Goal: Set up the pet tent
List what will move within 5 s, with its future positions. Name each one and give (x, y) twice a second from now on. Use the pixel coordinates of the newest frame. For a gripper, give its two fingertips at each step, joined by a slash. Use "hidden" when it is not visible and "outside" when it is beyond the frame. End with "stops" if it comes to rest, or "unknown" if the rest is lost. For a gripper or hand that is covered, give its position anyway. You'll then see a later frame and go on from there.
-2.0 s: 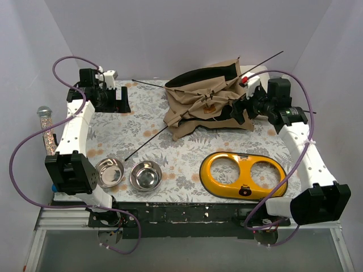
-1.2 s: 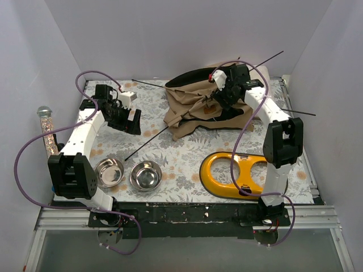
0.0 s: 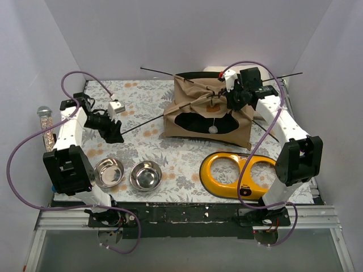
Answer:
robot's left gripper: (119, 133)/(124, 141) (118, 137)/(121, 144) (117, 136)/(118, 138) (118, 125)/(119, 127) (114, 118)/(115, 119) (109, 114)/(110, 116) (112, 117)/(113, 118) (99, 103)/(114, 119) (91, 105)/(106, 115) (86, 104)/(102, 106) (86, 109)/(103, 111)
robot's right gripper: (229, 106)/(229, 106) (228, 107)/(228, 107) (225, 110)/(226, 109) (214, 103)/(224, 88) (177, 101)/(180, 81) (127, 121)/(126, 104) (115, 116)/(114, 108) (114, 104)/(114, 104) (128, 129)/(125, 117) (126, 157)/(122, 149) (128, 157)/(125, 150)

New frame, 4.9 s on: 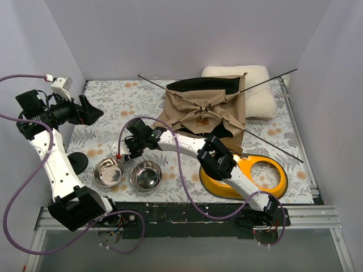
tan fabric pet tent with black poles: (204, 111) (204, 111) (204, 111) (204, 111) (205, 109) (208, 105) (210, 101) (210, 100) (211, 99) (211, 99) (201, 106)
robot's left gripper: (86, 108)/(103, 111) (86, 110)/(103, 111) (87, 110)/(103, 109) (87, 110)/(103, 110) (83, 99)/(97, 99) (83, 90)/(96, 92) (117, 114)/(125, 118) (155, 125)/(163, 133) (163, 115)/(169, 118) (170, 115)/(172, 117) (143, 109)/(144, 109)
robot's right gripper: (128, 157)/(125, 150) (126, 153)/(124, 149) (125, 152)/(124, 149) (123, 153)/(123, 152) (121, 144)/(121, 144) (123, 107)/(123, 107) (125, 89)/(125, 89) (125, 80)/(125, 80) (127, 76)/(127, 76) (127, 75)/(127, 75) (130, 80)/(130, 80)

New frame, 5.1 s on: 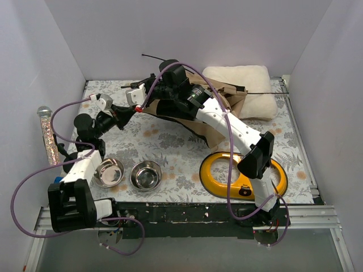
robot's left gripper: (135, 108)/(136, 109) (131, 114)/(131, 115) (130, 116)/(131, 117) (130, 116)/(131, 117) stops
robot's right gripper: (132, 86)/(132, 86) (138, 106)/(138, 106) (138, 113)/(138, 113) stops

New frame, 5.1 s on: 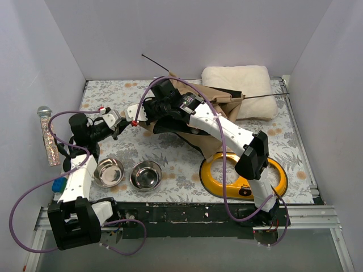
robot's left gripper: (131, 119)/(132, 120) (134, 119)/(134, 120) (135, 122)/(136, 123) (135, 121)/(136, 122) (136, 121)/(136, 122) (136, 121)/(136, 122) (136, 122)/(136, 123) (136, 122)/(136, 123) (136, 124)/(137, 125) stops
robot's right gripper: (140, 114)/(140, 114) (140, 115)/(140, 115) (142, 117)/(142, 117) (143, 118)/(143, 118) (143, 115)/(143, 115) (144, 116)/(144, 116) (144, 117)/(144, 117) (144, 117)/(144, 117) (143, 119)/(143, 119) (145, 121)/(145, 121) (146, 124)/(146, 124)

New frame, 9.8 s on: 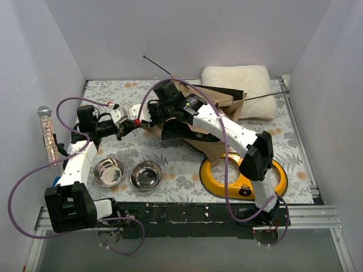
tan fabric pet tent with black poles: (201, 117) (201, 116) (202, 116) (203, 116) (203, 116) (205, 116) (205, 118) (206, 121) (206, 123) stops
robot's left gripper: (138, 124)/(139, 126) (138, 124)/(139, 125) (140, 126)/(140, 127) (141, 127)/(142, 128) (142, 126)/(142, 127) (144, 127)/(144, 128) (148, 129)/(148, 130) (152, 140)/(154, 142) (156, 143)/(158, 146) (146, 131)/(150, 139) (147, 147)/(149, 153)
robot's right gripper: (146, 119)/(146, 119) (147, 119)/(147, 119) (147, 120)/(147, 120) (149, 122)/(149, 122) (149, 122)/(149, 122) (151, 123)/(151, 123) (153, 124)/(153, 124) (157, 135)/(157, 135) (156, 143)/(156, 143) (156, 147)/(156, 147) (155, 147)/(155, 147)

